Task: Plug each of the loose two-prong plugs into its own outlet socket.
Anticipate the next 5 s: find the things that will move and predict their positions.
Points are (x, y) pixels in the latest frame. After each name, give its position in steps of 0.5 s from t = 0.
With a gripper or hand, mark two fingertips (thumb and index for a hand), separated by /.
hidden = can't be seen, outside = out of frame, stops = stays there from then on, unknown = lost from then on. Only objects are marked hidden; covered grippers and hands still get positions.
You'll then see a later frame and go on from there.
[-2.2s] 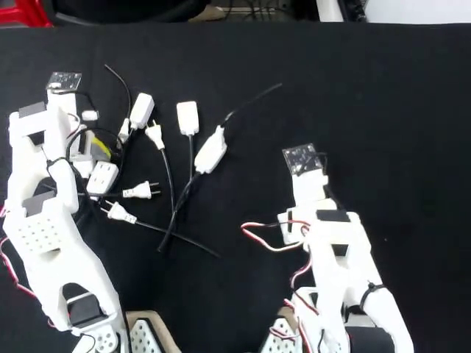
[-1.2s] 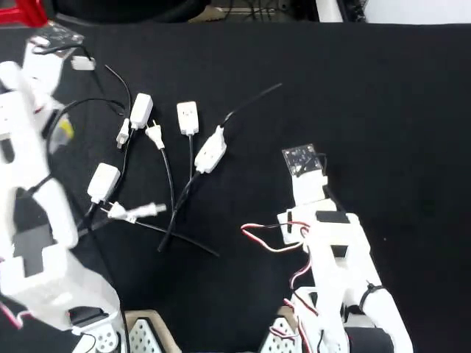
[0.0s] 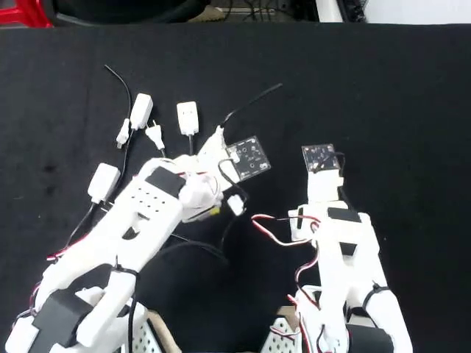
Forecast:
left gripper: (197, 199)/(206, 216) (203, 196)/(213, 215) (174, 188)/(208, 199) (78, 191)/(118, 193) (75, 184)/(112, 175) (112, 151)/(152, 144) (136, 139)/(165, 132) (140, 137)/(161, 131) (138, 133)/(153, 129) (127, 114)/(142, 114) (131, 111)/(145, 116)
right gripper: (312, 212)/(325, 211) (312, 212)/(325, 211) (312, 212)/(325, 211) (311, 203)/(324, 201) (230, 195)/(242, 184) (271, 180)/(285, 172) (281, 176)/(295, 170) (281, 177)/(295, 170) (281, 177)/(295, 171) (282, 177)/(296, 170) (296, 176)/(310, 171)

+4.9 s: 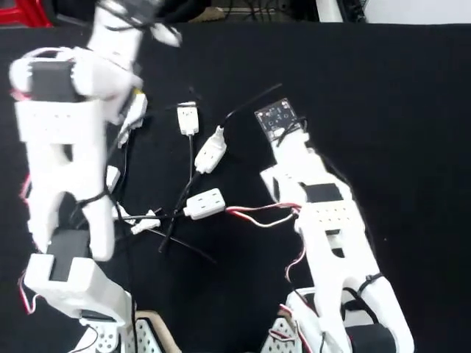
white two-prong plug: (146, 223) hidden hidden hidden (146, 223) (146, 219) (146, 215) stops
left gripper: (118, 97)/(133, 101) (182, 165)/(192, 175) (226, 217)/(237, 232) (187, 203)/(222, 224) (130, 220)/(167, 230) (118, 224)/(149, 231) (119, 223)/(142, 231) (120, 223)/(137, 231) stops
right gripper: (285, 176)/(299, 170) (340, 179)/(354, 175) (375, 184)/(389, 180) (330, 196)/(342, 185) (251, 227)/(257, 208) (232, 234)/(236, 216) (231, 234)/(233, 219) (229, 232)/(231, 220) (229, 223)/(231, 211) (231, 211)/(234, 199) (239, 200)/(244, 189)

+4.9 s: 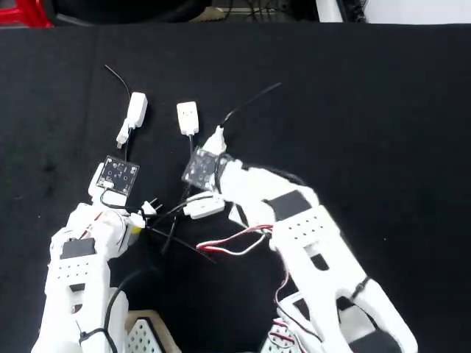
white two-prong plug: hidden (259, 180) hidden hidden hidden (248, 172) (236, 160) (223, 153) (208, 149) (203, 152) (198, 155)
white two-prong plug: (146, 211) (146, 211) (146, 211) (146, 211) (146, 211) (146, 211) (146, 211) (144, 207) (141, 201) hidden hidden
left gripper: (120, 223)/(137, 231) (120, 223)/(137, 231) (120, 223)/(137, 231) (120, 223)/(137, 231) (120, 223)/(137, 231) (120, 223)/(137, 231) (120, 223)/(137, 231) (121, 214)/(138, 221) (123, 200)/(139, 204) (133, 192)/(159, 201) (144, 183)/(179, 197)
right gripper: (235, 203)/(239, 191) (256, 190)/(261, 178) (252, 180)/(257, 169) (250, 179)/(255, 168) (249, 179)/(254, 168) (248, 179)/(253, 168) (235, 167)/(242, 156) (220, 158)/(228, 148) (203, 152)/(214, 143) (196, 155)/(209, 147) (189, 159)/(204, 151)

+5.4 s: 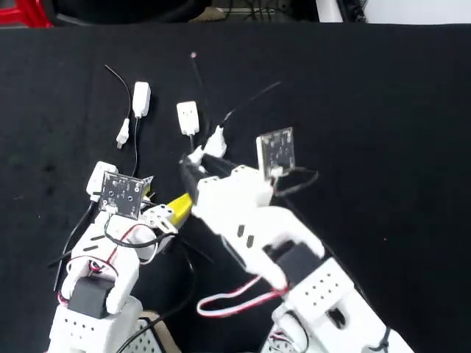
white outlet socket: hidden hidden (206, 203) (206, 203) (206, 203) (208, 201) (214, 197) (234, 175) (246, 161) stops
white two-prong plug: (194, 158) (180, 188) (211, 177) (224, 173) (223, 171) (222, 174) (225, 171) hidden hidden hidden (255, 151)
white outlet socket: (188, 118) (188, 118) (188, 118) (188, 118) (188, 118) (188, 118) (188, 118) (184, 109) (182, 104) stops
left gripper: (152, 176)/(194, 193) (144, 174)/(185, 181) (135, 204)/(171, 220) (120, 221)/(148, 235) (120, 221)/(148, 235) (120, 221)/(148, 235) (120, 221)/(148, 235) (120, 221)/(148, 235) (120, 208)/(150, 219) (122, 177)/(154, 177) (123, 146)/(158, 135)
right gripper: (183, 161)/(199, 154) (174, 188)/(188, 182) (202, 179)/(216, 173) (218, 179)/(230, 175) (217, 177)/(230, 174) (216, 179)/(229, 176) (219, 176)/(232, 172) (237, 163)/(249, 157) (259, 152)/(272, 146) (288, 144)/(303, 139) (317, 135)/(334, 132)

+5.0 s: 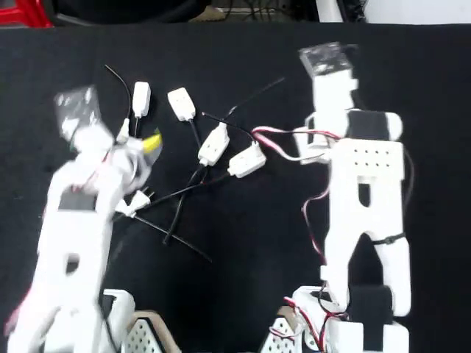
white outlet socket: (182, 104) (182, 104) (182, 104) (182, 104) (174, 113) (154, 106) (140, 99) hidden hidden hidden hidden
left gripper: (123, 146)/(158, 135) (159, 119)/(189, 109) (169, 106)/(197, 94) (169, 104)/(194, 93) (163, 110)/(185, 100) (144, 100)/(166, 94) (111, 75)/(134, 71) (83, 60)/(105, 57) (136, 152)/(155, 160) (182, 234)/(192, 252) (188, 235)/(199, 252)
right gripper: (317, 135)/(334, 132) (335, 141)/(351, 141) (336, 143)/(352, 144) (331, 146)/(346, 147) stops
human hand: outside outside (140, 341)/(148, 312) (143, 341)/(148, 322) outside outside outside outside outside outside outside

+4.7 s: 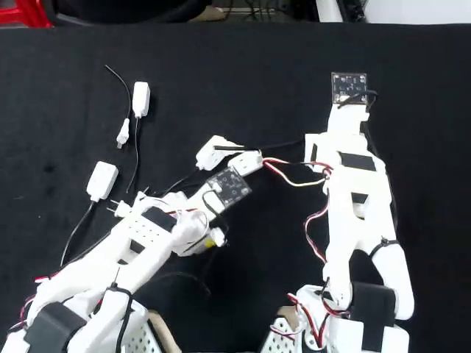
white outlet socket: hidden hidden hidden (175, 236) (175, 236) (175, 236) (175, 236) (175, 237) (175, 238) (175, 243) (176, 248)
left gripper: (191, 232)/(202, 249) (187, 236)/(198, 254) (183, 237)/(198, 256) (175, 234)/(198, 258) (169, 225)/(196, 242) (154, 211)/(180, 224) (119, 217)/(147, 225) (107, 222)/(133, 228) (99, 229)/(125, 235) (97, 230)/(121, 234) (96, 229)/(121, 234)
right gripper: (328, 148)/(344, 149) (328, 148)/(344, 149) (328, 148)/(343, 149) (327, 148)/(343, 149) (327, 149)/(342, 149) (327, 149)/(342, 149) (316, 151)/(331, 149) (269, 184)/(281, 176) (222, 221)/(230, 208) (208, 228)/(215, 214) (201, 237)/(208, 224)

